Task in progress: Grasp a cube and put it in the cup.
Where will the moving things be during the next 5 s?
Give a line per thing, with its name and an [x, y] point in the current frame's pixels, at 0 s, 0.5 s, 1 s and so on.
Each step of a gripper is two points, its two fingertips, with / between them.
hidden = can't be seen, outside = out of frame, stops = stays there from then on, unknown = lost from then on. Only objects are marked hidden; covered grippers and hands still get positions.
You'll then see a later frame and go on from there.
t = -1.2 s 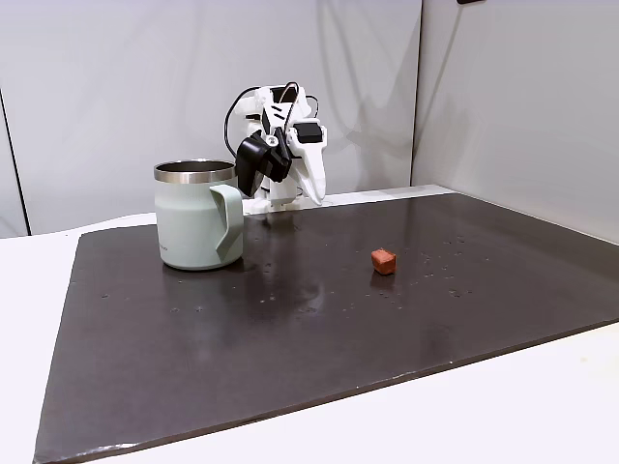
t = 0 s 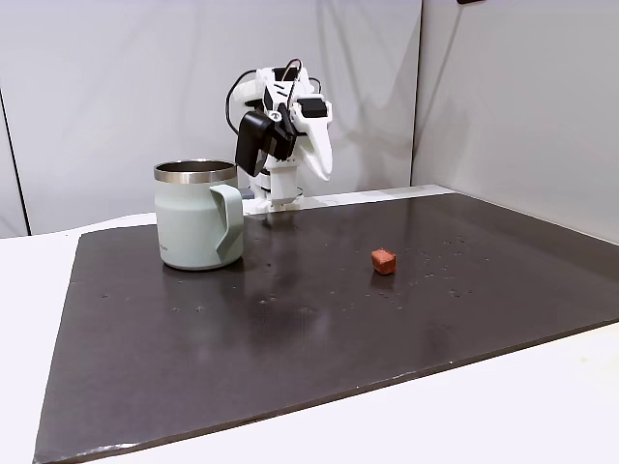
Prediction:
gripper: [327, 181]/[327, 181] [348, 161]/[348, 161] [362, 172]/[362, 172] [377, 186]/[377, 186] [388, 203]/[388, 203] [383, 222]/[385, 222] [381, 226]/[391, 230] [378, 238]/[390, 246] [375, 256]/[387, 267] [375, 266]/[387, 279] [381, 271]/[391, 281]

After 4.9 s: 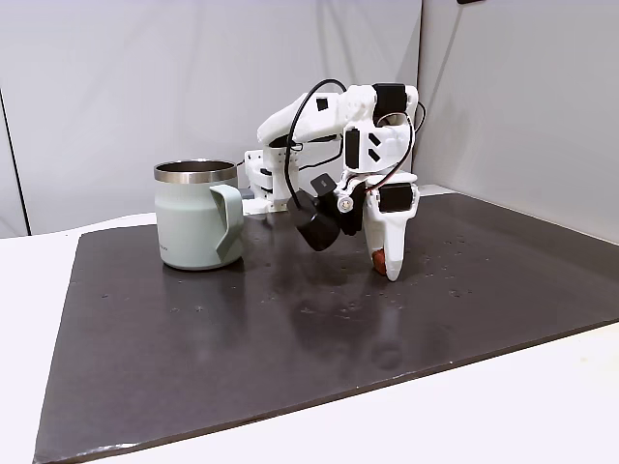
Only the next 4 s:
small red cube: [384, 262] [384, 257] [389, 179] [344, 115] [252, 104] [211, 114] [204, 119] hidden hidden
gripper: [380, 272]/[391, 283] [381, 270]/[388, 277] [386, 194]/[392, 193] [345, 129]/[346, 121] [240, 121]/[232, 112] [216, 129]/[208, 125] [194, 134]/[186, 132] [192, 138]/[184, 136] [193, 140]/[173, 137]

